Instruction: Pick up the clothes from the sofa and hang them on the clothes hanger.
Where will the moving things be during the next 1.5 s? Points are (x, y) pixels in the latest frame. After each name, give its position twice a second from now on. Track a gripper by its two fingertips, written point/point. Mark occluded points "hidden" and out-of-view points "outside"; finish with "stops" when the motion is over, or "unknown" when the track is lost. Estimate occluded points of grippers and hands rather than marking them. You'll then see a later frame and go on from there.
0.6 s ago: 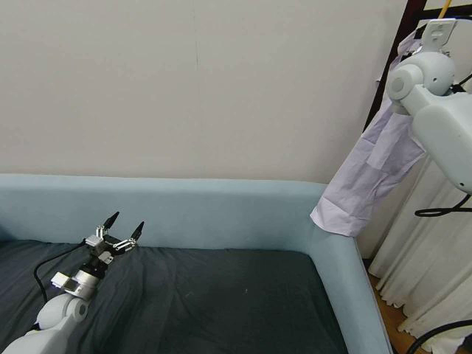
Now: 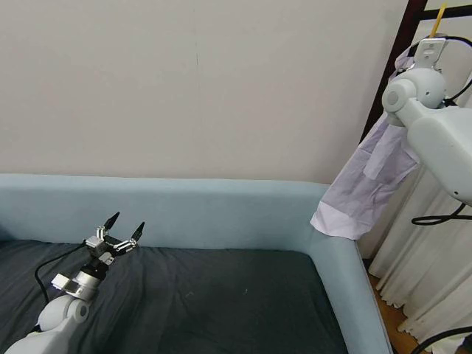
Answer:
robot's left gripper: (119, 214)/(141, 223) (122, 214)/(144, 223) (126, 214)/(149, 222) (139, 239)/(164, 236)
robot's right gripper: (422, 69)/(418, 68) (418, 62)/(400, 60) (398, 62)/(365, 59) (344, 187)/(314, 190)

